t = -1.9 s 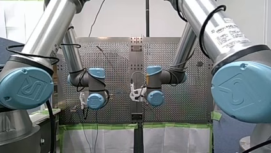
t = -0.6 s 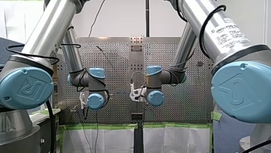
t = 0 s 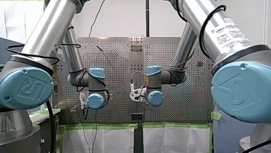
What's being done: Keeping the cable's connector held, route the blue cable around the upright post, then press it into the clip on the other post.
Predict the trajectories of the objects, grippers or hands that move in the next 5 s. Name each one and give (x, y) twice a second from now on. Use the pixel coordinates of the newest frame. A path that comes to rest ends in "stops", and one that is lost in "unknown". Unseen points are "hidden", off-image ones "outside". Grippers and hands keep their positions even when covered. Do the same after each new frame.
blue cable with connector: (96, 123) (97, 123) (97, 123) (93, 123) (91, 123) (93, 119) (89, 114) (86, 107) (84, 101) (82, 94) (79, 90)
robot's left gripper: (106, 93) (107, 93) (107, 93) (103, 94) (102, 96) (102, 91) (97, 84) (98, 69) (96, 50) (94, 41) (90, 32)
robot's right gripper: (145, 90) (145, 90) (145, 90) (145, 100) (146, 109) (143, 95) (137, 77) (136, 63) (134, 56) (132, 47) (131, 37)

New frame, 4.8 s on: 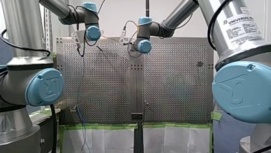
blue cable with connector: (80, 91) (76, 88) (74, 89) (73, 90) (74, 93) (75, 95) (79, 98) (95, 104) (101, 104) (100, 98) (100, 95)
robot's left gripper: (92, 34) (88, 35) (84, 41) (86, 46) (90, 55) (90, 55) (94, 62) (96, 67) stops
robot's right gripper: (131, 42) (130, 33) (128, 40) (127, 44) (127, 50) (126, 64) (126, 70) (128, 82) (129, 95) (131, 110) (135, 125)

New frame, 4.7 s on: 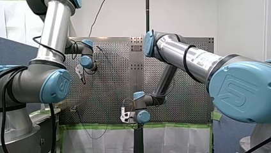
blue cable with connector: (100, 95) (100, 94) (101, 94) (101, 93) (102, 91) (102, 90) stops
robot's right gripper: (132, 117) (137, 131) (145, 139) (152, 143) (158, 134) (160, 126) (165, 129) (167, 125) (166, 115) (165, 118) (164, 120)

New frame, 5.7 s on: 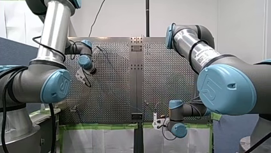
robot's left gripper: (94, 71) (94, 73) (92, 72) (91, 72) (91, 70) (90, 71) (90, 70) (89, 69) (90, 62) (90, 54) (89, 45)

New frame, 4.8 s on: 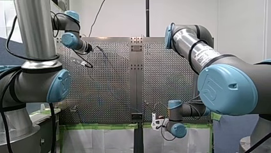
robot's left gripper: (90, 48) (89, 41) (92, 38) (93, 41) (93, 41) (93, 37) (93, 40) (94, 41) (91, 43) (92, 43) (93, 42)

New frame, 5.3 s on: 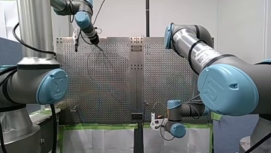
robot's left gripper: (98, 42) (108, 47) (107, 54) (109, 53) (109, 59) (108, 60) (108, 67) (108, 72) (109, 77) (107, 81) (108, 82)

